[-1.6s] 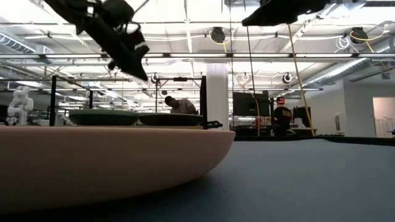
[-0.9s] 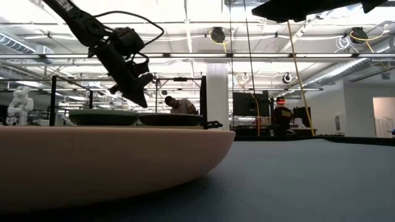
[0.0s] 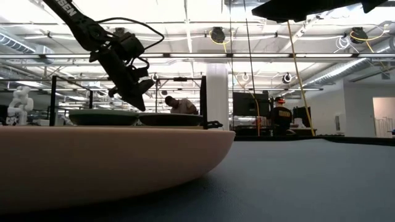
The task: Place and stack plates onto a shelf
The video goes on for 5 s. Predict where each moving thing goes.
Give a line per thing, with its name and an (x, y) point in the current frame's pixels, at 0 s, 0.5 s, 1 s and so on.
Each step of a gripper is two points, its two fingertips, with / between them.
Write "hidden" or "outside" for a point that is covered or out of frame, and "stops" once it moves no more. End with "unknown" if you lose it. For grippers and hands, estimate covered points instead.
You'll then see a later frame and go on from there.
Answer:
robot's left gripper: (144, 109)/(144, 109) (145, 112)/(145, 112) (148, 111)/(148, 111) (160, 108)/(160, 108) (173, 86)/(173, 86) (158, 63)/(158, 63) (145, 62)/(145, 62) stops
robot's right gripper: (254, 10)/(253, 11) (254, 10)/(253, 11) (254, 11)/(253, 12) (253, 18)/(252, 18) (236, 59)/(236, 59) (211, 89)/(211, 89) (199, 103)/(199, 103) (200, 110)/(200, 110) (200, 112)/(200, 112) (201, 114)/(201, 114) (200, 109)/(200, 109)

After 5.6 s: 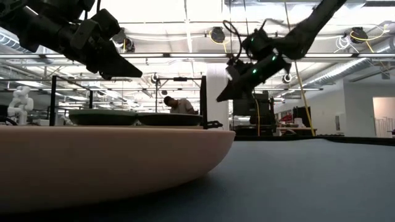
pink plate: hidden hidden hidden hidden hidden hidden hidden hidden hidden (160, 69) (163, 79)
robot's left gripper: (140, 73)/(140, 73) (135, 79)/(135, 79) (109, 77)/(108, 77) (85, 92)/(76, 88) (66, 122)/(53, 121) (74, 127)/(61, 129) (64, 143)/(51, 146) (64, 141)/(60, 142) (100, 100)/(99, 101) (148, 61)/(147, 61) (155, 67)/(155, 67)
robot's right gripper: (217, 101)/(217, 101) (236, 78)/(236, 78) (237, 61)/(237, 61) (237, 44)/(237, 44) (253, 26)/(253, 26) (257, 20)/(257, 20) (257, 20)/(257, 20) (257, 21)/(257, 21) (255, 24)/(255, 24) (254, 25)/(254, 25) (248, 33)/(248, 33)

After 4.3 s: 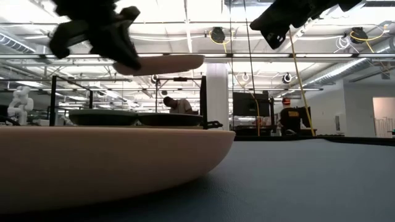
pink plate: (159, 65) (162, 75) (164, 85) (167, 95) (170, 105) (170, 107) (169, 108) (170, 113) stops
robot's left gripper: (140, 67)/(140, 67) (153, 58)/(153, 59) (156, 79)/(156, 80) (165, 92)/(165, 92) (168, 103)/(168, 103) (168, 102)/(168, 103) (165, 105)/(165, 106) (168, 101)/(168, 103) (160, 78)/(162, 79) (145, 94)/(146, 94) (142, 98)/(142, 98)
robot's right gripper: (254, 25)/(254, 25) (249, 32)/(249, 32) stops

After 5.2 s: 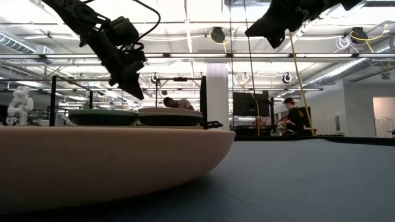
pink plate: (99, 165) (99, 165) (99, 165) (99, 165) (99, 165) (99, 165) (99, 165) (99, 165) (99, 165) (99, 165) (95, 139)
robot's left gripper: (142, 98)/(142, 98) (140, 107)/(141, 107) (140, 107)/(141, 107) (141, 107)/(141, 107) (152, 92)/(152, 91) (150, 54)/(150, 53) outside outside outside outside outside
robot's right gripper: (248, 33)/(248, 33) (248, 33)/(248, 33) (248, 33)/(248, 33) (248, 33)/(248, 33) (248, 33)/(248, 33) (251, 33)/(251, 33) (264, 25)/(264, 25) (259, 27)/(259, 27) (251, 13)/(251, 13) stops

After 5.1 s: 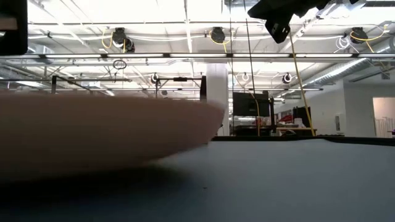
pink plate: (94, 133) (114, 67) (135, 1) (138, 11) (133, 37) (119, 67) (110, 85) (103, 97) (105, 102) (104, 108) (104, 113)
robot's left gripper: outside outside outside outside (134, 35)/(134, 35) (124, 71)/(124, 71) (121, 87)/(121, 87) (117, 94)/(117, 94) (118, 97)/(118, 97) (117, 106)/(118, 106) (116, 106)/(117, 107)
robot's right gripper: (251, 13)/(251, 13) (251, 13)/(251, 13) (252, 14)/(252, 14) (255, 18)/(255, 18) (263, 21)/(263, 21) stops

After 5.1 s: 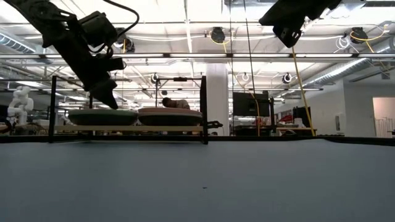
robot's left gripper: (116, 106)/(117, 107) (121, 101)/(123, 102) (125, 81)/(129, 81) (119, 86)/(123, 85) (127, 99)/(131, 99) (124, 109)/(128, 109) (122, 111)/(126, 111) (122, 112)/(126, 112) (126, 107)/(130, 106) (128, 101)/(132, 101) (141, 55)/(144, 54)
robot's right gripper: (263, 22)/(263, 22) (263, 22)/(263, 22) (263, 22)/(263, 22) (257, 29)/(257, 29) (251, 34)/(251, 34) (249, 31)/(249, 31) stops

